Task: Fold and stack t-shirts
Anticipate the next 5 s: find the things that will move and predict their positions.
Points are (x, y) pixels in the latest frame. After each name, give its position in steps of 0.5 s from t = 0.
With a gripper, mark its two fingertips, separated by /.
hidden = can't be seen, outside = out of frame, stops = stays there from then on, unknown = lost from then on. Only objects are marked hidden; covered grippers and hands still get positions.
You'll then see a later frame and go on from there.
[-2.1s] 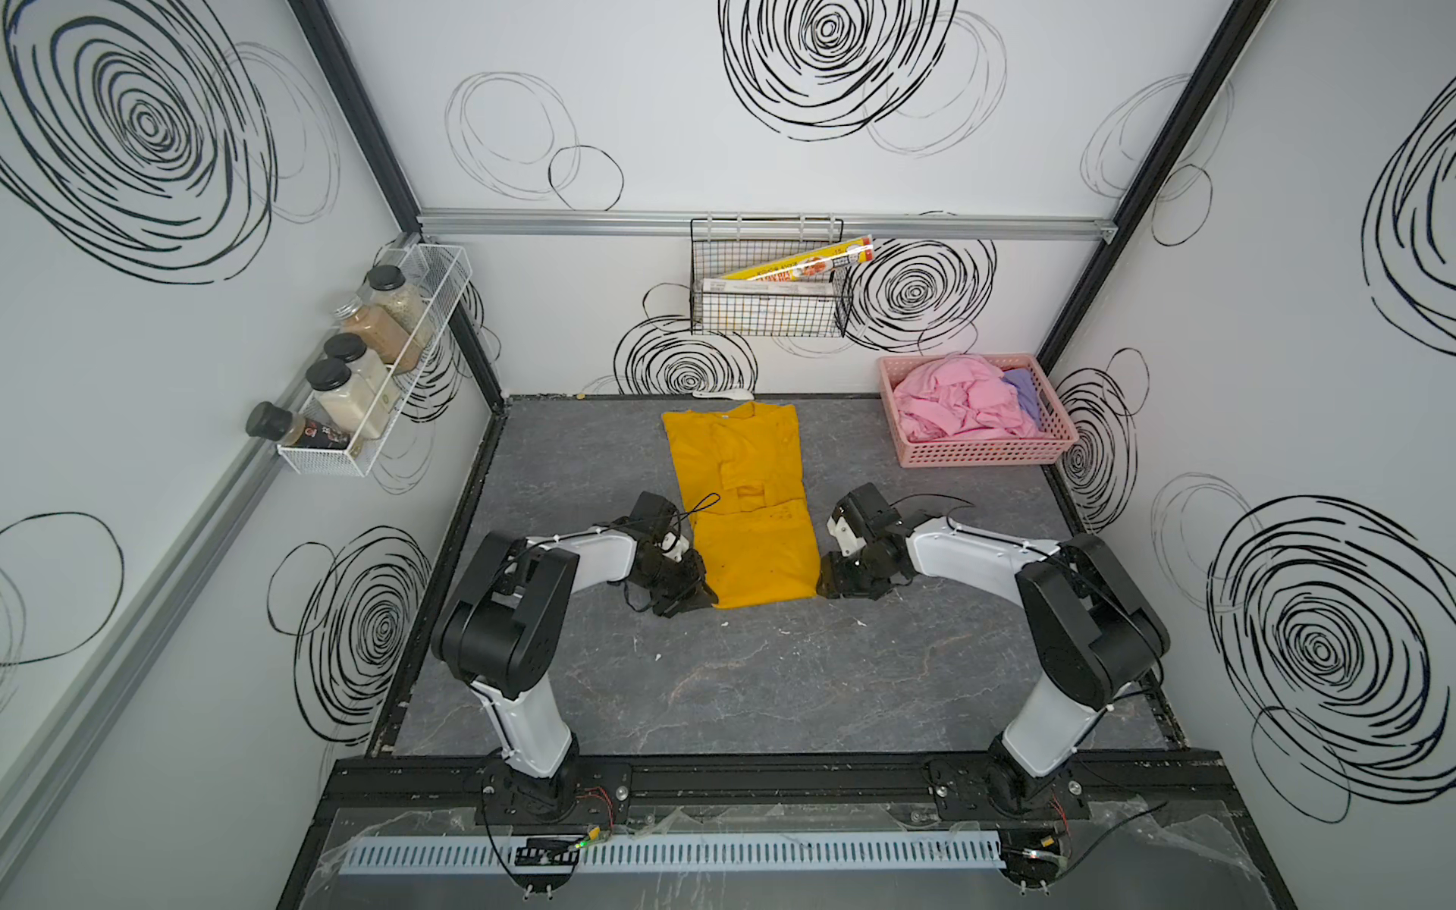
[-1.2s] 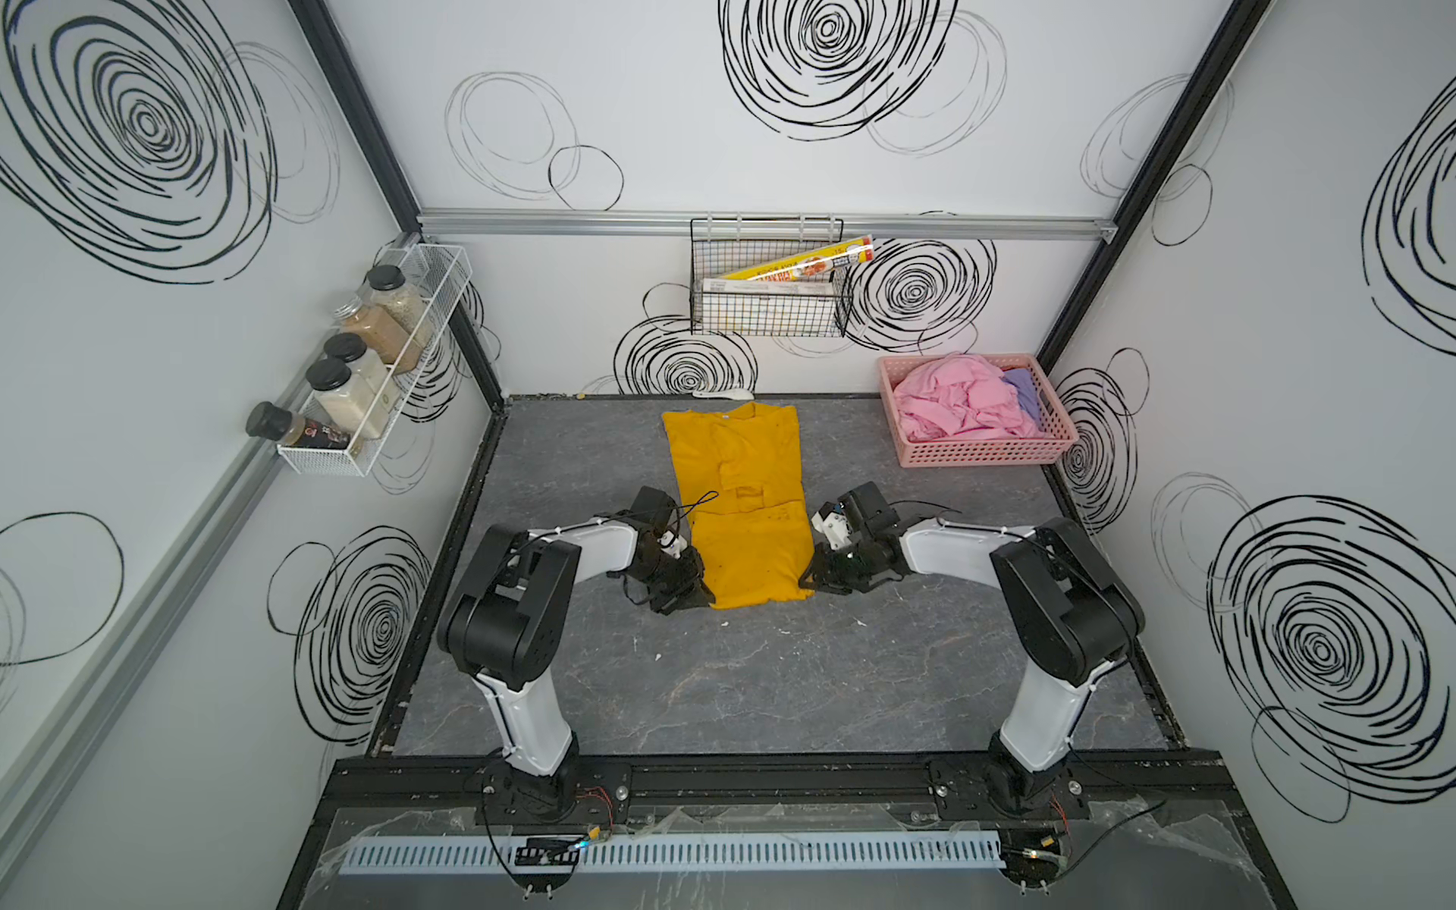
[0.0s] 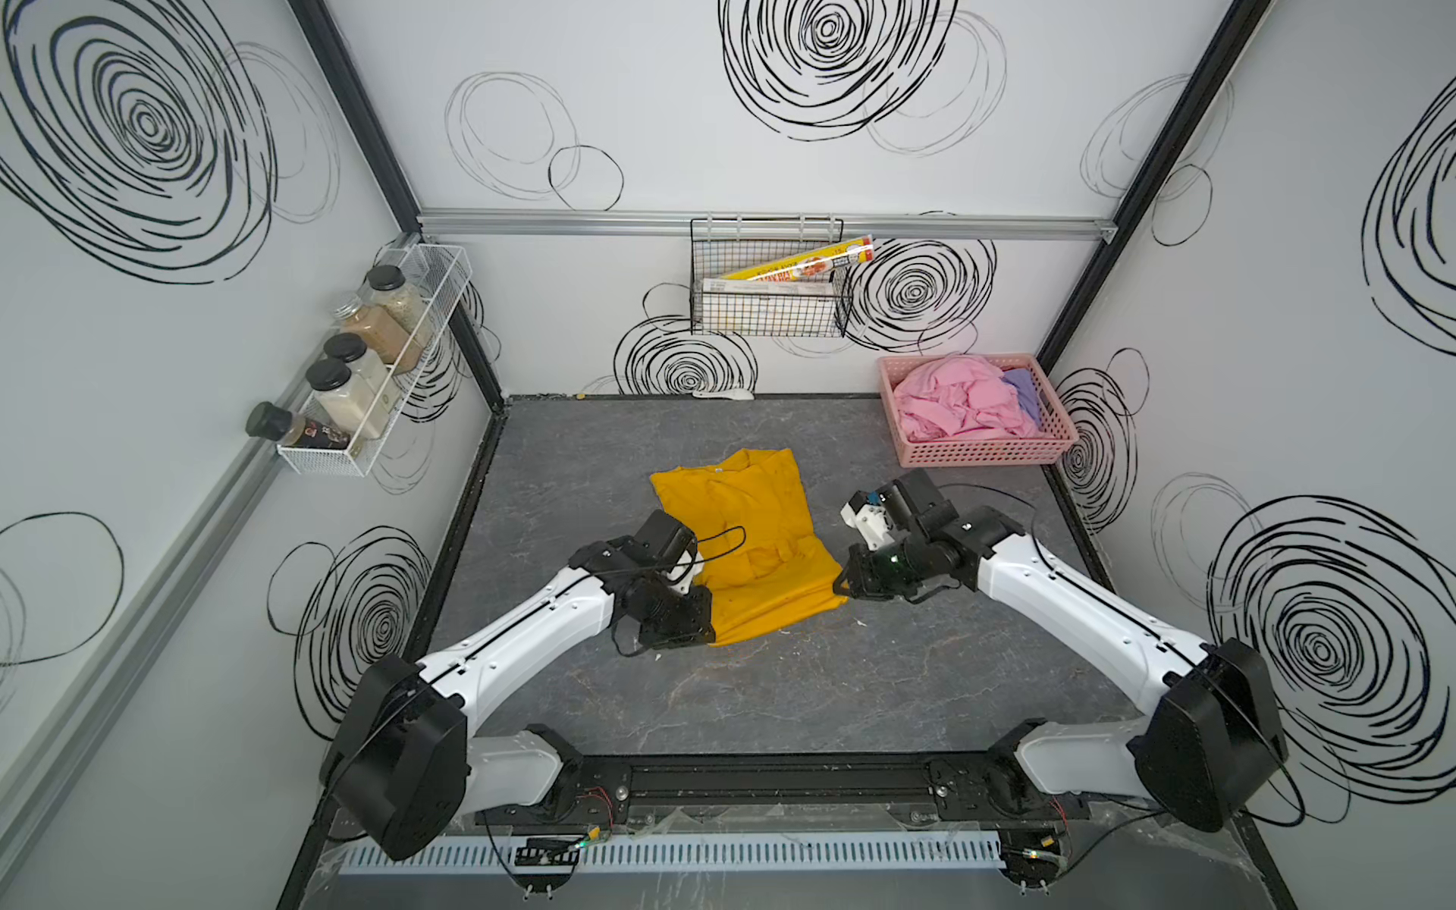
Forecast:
yellow t-shirt: (746, 544) (749, 521) (744, 510) (730, 494) (730, 494) (730, 494) (730, 494) (730, 494) (734, 492) (749, 488) (759, 489)
left gripper: (710, 642)/(714, 632) (698, 557)/(703, 548) (692, 505)/(696, 496) (685, 475)/(690, 465) (685, 480)/(693, 469) (673, 471)/(689, 453) (661, 477)/(676, 458) (665, 487)/(678, 473) (670, 497)/(683, 482) stops
right gripper: (837, 594)/(833, 585) (798, 507)/(794, 498) (778, 475)/(773, 469) (772, 451)/(768, 442) (776, 454)/(771, 445) (776, 460)/(769, 450) (770, 468)/(763, 459) (767, 457)/(760, 448) (770, 460)/(764, 451) (780, 448)/(776, 439) (794, 458)/(790, 449)

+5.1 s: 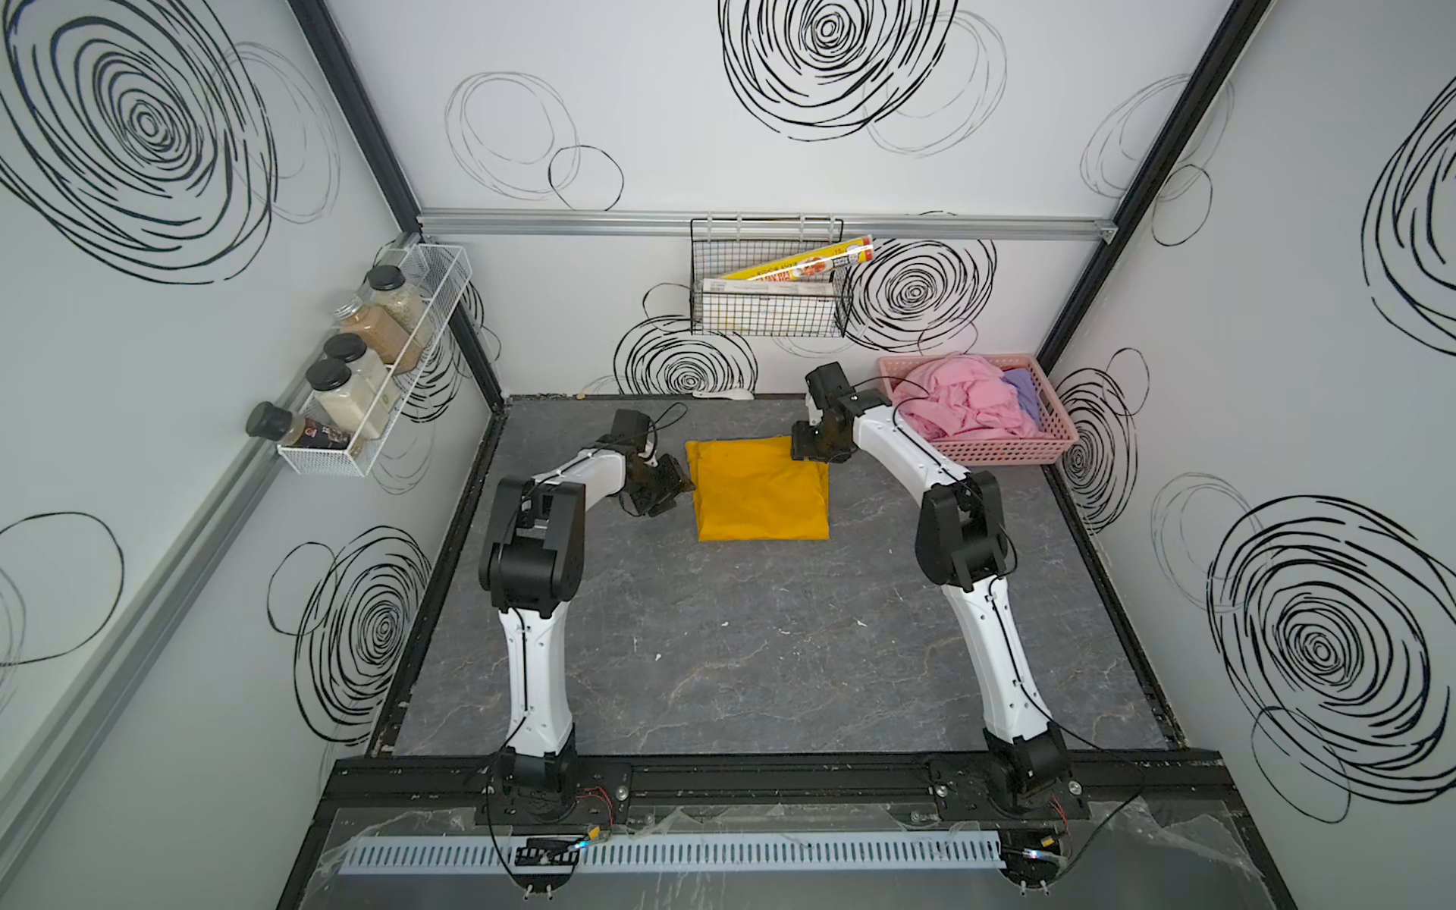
yellow t-shirt: (760, 489) (760, 489) (761, 490) (769, 492) (780, 496) (779, 495) (749, 486) (627, 458) (591, 453) stops
left gripper: (676, 503)/(689, 482) (724, 469)/(738, 452) (737, 477)/(752, 454) (725, 459)/(738, 437) (764, 449)/(779, 430) (785, 486)/(790, 473) (744, 480)/(749, 468) (619, 459)/(627, 444) (589, 440)/(598, 425) (623, 549)/(623, 521) (621, 562)/(614, 528)
right gripper: (796, 460)/(792, 450) (800, 463)/(796, 453) (791, 489)/(787, 477) (799, 497)/(794, 481) (805, 470)/(800, 434) (823, 487)/(819, 451) (828, 489)/(826, 452) (826, 489)/(824, 451) (830, 480)/(825, 444) (890, 542)/(886, 512) (928, 582)/(931, 546)

